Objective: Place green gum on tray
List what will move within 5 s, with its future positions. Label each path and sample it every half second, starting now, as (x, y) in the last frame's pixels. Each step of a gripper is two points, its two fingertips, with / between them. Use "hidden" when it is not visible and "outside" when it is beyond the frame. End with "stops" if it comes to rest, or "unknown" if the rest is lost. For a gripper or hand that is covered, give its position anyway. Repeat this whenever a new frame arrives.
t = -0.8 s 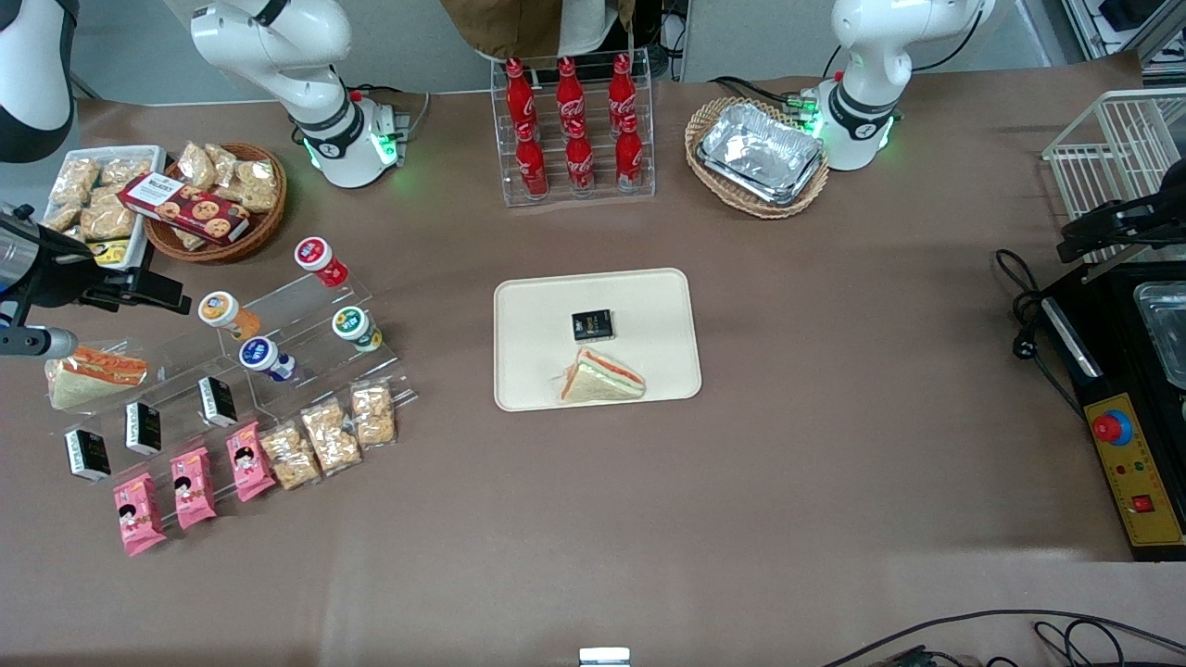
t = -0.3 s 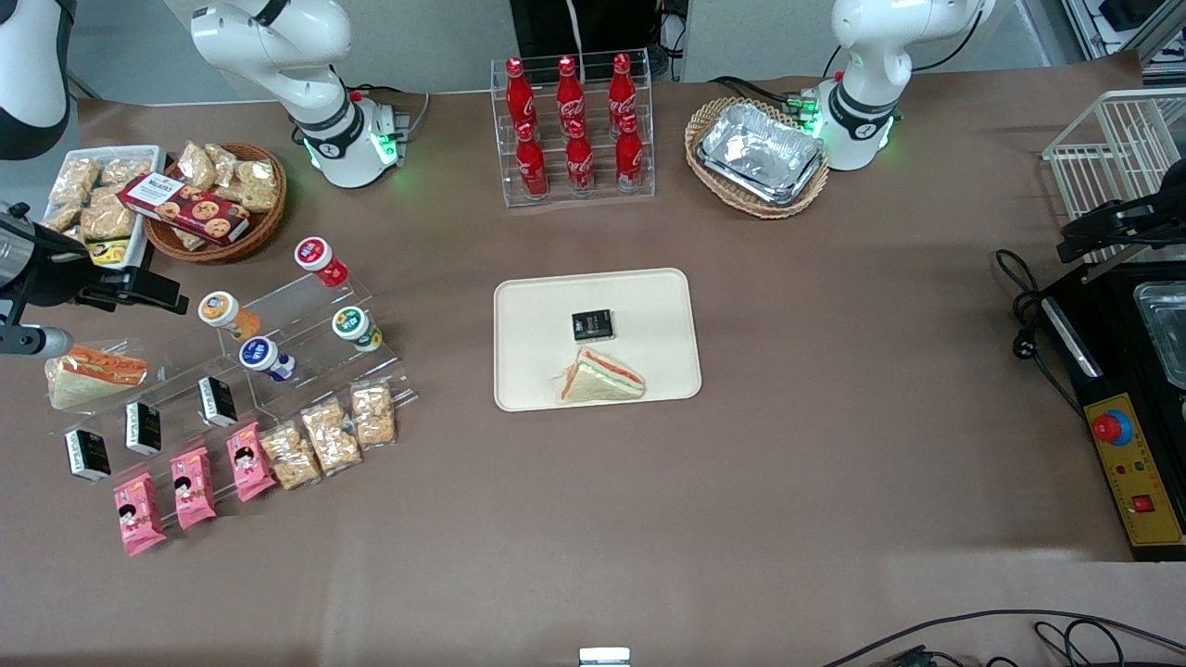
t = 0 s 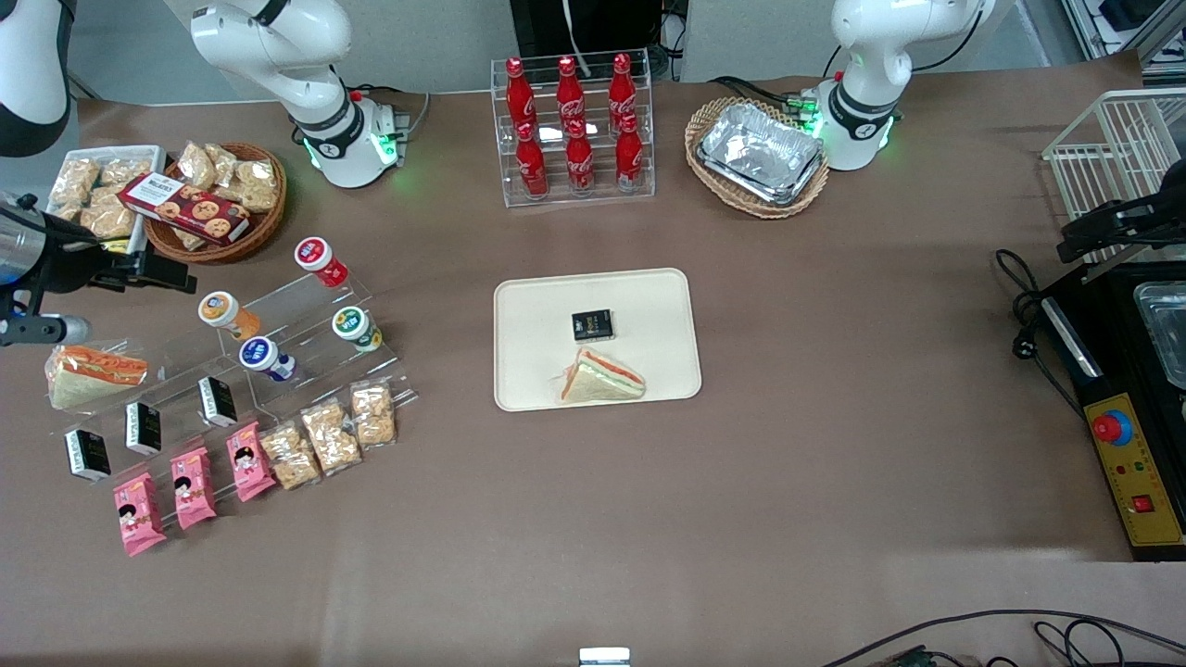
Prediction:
green-lidded gum bottle: (356, 328) (356, 328) (356, 328) (356, 328) (356, 328) (356, 328) (356, 328) (337, 331) (276, 311) (282, 293) (370, 295)
gripper: (129, 286)/(193, 287) (137, 275)/(201, 268) (143, 279)/(204, 267) (218, 283)/(277, 269) (302, 308)/(355, 296) (324, 327)/(374, 316) (332, 331)/(370, 322) (322, 335)/(353, 327) (247, 305)/(282, 295) (187, 285)/(226, 274) (302, 276)/(340, 268)

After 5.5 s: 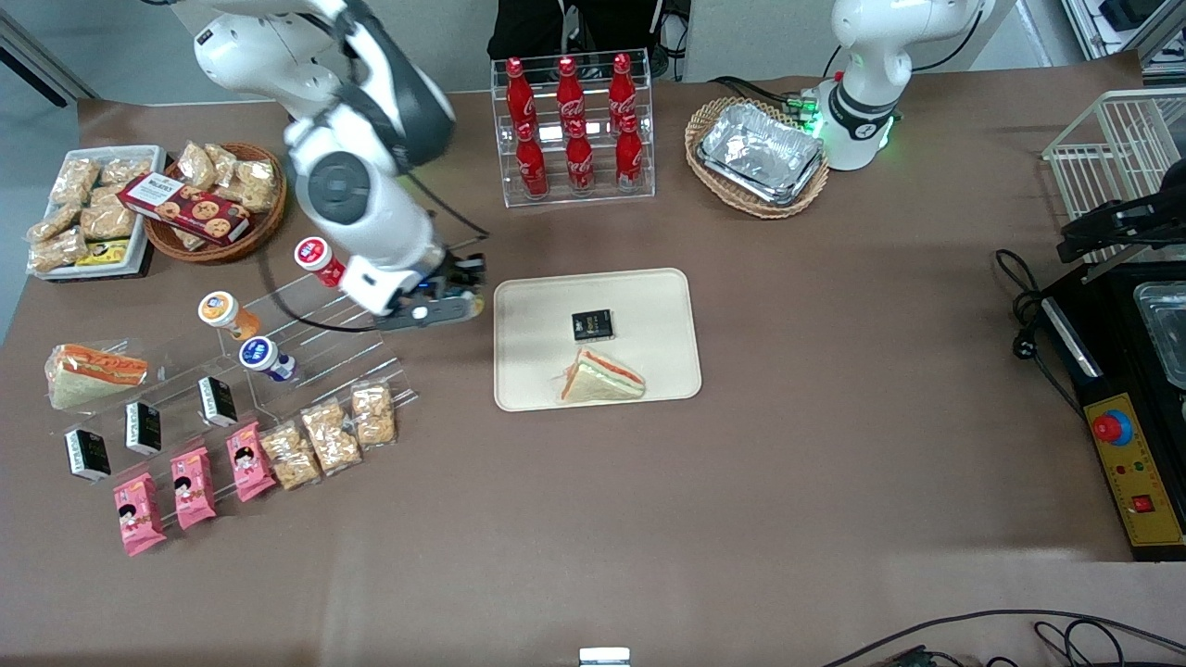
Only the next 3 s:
green-lidded gum bottle: (461, 296) hidden hidden hidden (512, 315) stops
gripper: (442, 294)/(476, 288) (487, 305)/(517, 300) (496, 316)/(525, 312) (492, 313)/(537, 308) (438, 330)/(486, 323) (305, 340)/(355, 331) (183, 332)/(242, 327)

